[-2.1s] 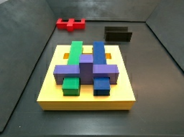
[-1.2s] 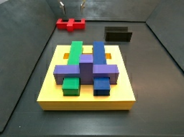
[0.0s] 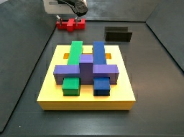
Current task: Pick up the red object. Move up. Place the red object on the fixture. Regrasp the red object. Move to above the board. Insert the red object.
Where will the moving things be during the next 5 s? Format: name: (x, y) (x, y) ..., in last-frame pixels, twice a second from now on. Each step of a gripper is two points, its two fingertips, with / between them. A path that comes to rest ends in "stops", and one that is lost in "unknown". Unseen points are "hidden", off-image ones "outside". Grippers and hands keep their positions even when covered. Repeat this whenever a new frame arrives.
red three-pronged block: (71, 25) (71, 25) (70, 24) (69, 23) (69, 21) (69, 19) (70, 16) (75, 14) (82, 13) (89, 12) (96, 10)
robot gripper: (61, 26)/(77, 26) (60, 28)/(75, 28) (61, 28)/(74, 29) (65, 27)/(72, 28) (65, 25)/(72, 25) (64, 23)/(71, 23) (66, 20)/(73, 21) (71, 18)/(78, 18) (77, 16)/(85, 16) (84, 13)/(92, 13) (90, 10)/(100, 10)

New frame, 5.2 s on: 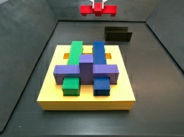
red three-pronged block: (98, 10) (104, 10) (111, 14) (117, 20) (120, 27) (119, 29) stops
robot gripper: (93, 8)/(103, 9) (100, 8)/(110, 8) (107, 12)/(117, 12) (114, 19)/(123, 19) (117, 26)/(126, 26) (114, 27)/(128, 28) (112, 28)/(131, 28) (111, 27)/(131, 28) (112, 26)/(131, 26) (113, 26)/(132, 26) (114, 26)/(133, 26)

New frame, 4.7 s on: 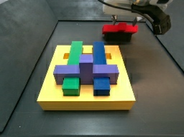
red three-pronged block: (120, 29) (120, 29) (120, 29) (120, 29) (120, 29) (120, 29) (119, 29) (119, 27) (121, 22) (122, 16) (122, 13)
robot gripper: (114, 26)/(133, 26) (114, 26)/(133, 27) (111, 27)/(130, 27) (111, 28)/(130, 28) (111, 28)/(130, 28) (112, 28)/(129, 28) (115, 27)/(127, 28) (117, 25)/(126, 26) (118, 19)/(127, 20) (119, 14)/(129, 14) (120, 10)/(129, 10)

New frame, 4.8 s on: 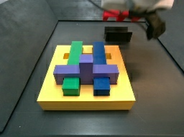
red three-pronged block: (122, 13) hidden hidden hidden hidden (89, 1) (89, 17) (88, 34) (87, 40) (88, 43) (87, 44)
robot gripper: (120, 10)/(129, 10) outside outside outside outside outside outside (80, 29)/(95, 29) (80, 36)/(95, 36) (81, 39)/(95, 39) (80, 40)/(94, 40)

